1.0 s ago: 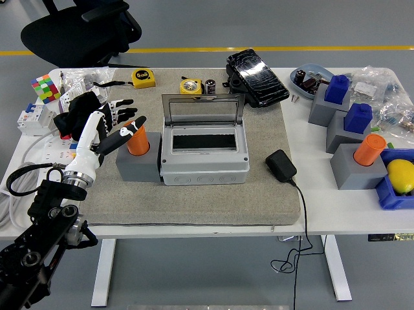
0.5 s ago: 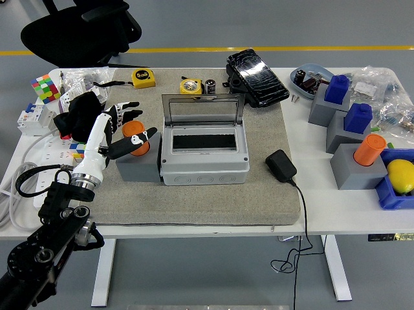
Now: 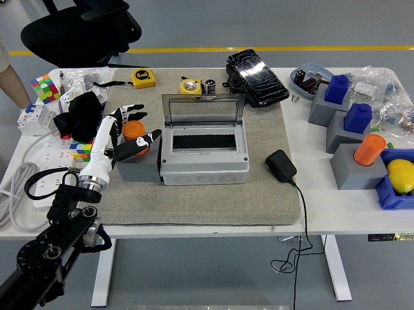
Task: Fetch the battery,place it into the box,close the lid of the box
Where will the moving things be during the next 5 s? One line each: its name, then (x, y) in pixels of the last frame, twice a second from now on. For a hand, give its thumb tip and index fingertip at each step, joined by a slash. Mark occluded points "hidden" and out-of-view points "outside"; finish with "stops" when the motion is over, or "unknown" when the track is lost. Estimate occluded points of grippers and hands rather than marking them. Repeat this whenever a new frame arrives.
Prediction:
orange cylindrical battery: (136, 138) (136, 138) (135, 138) (146, 127) (196, 131) (213, 134) (208, 133) (209, 130) (216, 140) (198, 143) (201, 142)
white and black robot hand: (160, 131)/(143, 106) (167, 134)/(150, 122) (166, 126)/(148, 127) (180, 119)/(161, 120) (227, 141)/(214, 123) (236, 150)/(231, 127) (231, 147)/(226, 130) (238, 138)/(230, 128) (256, 138)/(242, 122) (271, 130)/(256, 112) (256, 114)/(245, 83)
human hand on the left: outside outside (19, 67)/(20, 77) (33, 46)/(31, 54) (60, 44)/(58, 50) (88, 35)/(84, 41) (121, 14)/(116, 19) (123, 11)/(119, 17) (123, 16)/(118, 21) (121, 19)/(116, 25) (124, 21)/(119, 26)
human hand on the right: outside outside outside (199, 3)/(202, 6) (225, 21)/(226, 28) (236, 69)/(244, 88) (232, 109)/(248, 134) (230, 115)/(248, 140) stops

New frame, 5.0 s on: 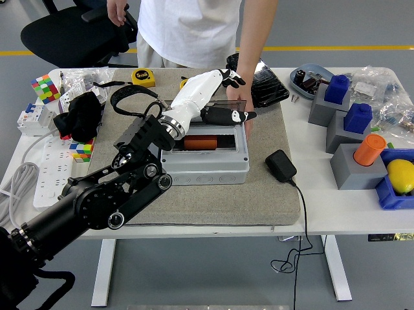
tinted transparent box lid: (203, 113) (203, 114) (203, 121) (204, 137) stops
white and black robot hand: (256, 114)/(245, 83) (257, 132)/(246, 96) (256, 145)/(245, 110) (254, 154)/(241, 123) (212, 107)/(196, 83) (147, 98)/(132, 85) (115, 95)/(101, 86) (105, 96)/(90, 86) (101, 107)/(86, 96) (98, 131)/(82, 118) (107, 143)/(91, 129)
human hand on the left: (124, 21)/(119, 26) (125, 23)/(121, 28) (125, 23)/(121, 29) (103, 24)/(100, 30) outside outside outside outside outside outside outside
human hand on the right: (231, 114)/(247, 138) (231, 114)/(247, 138) (232, 112)/(248, 140) (232, 115)/(253, 129) outside outside outside outside outside outside outside

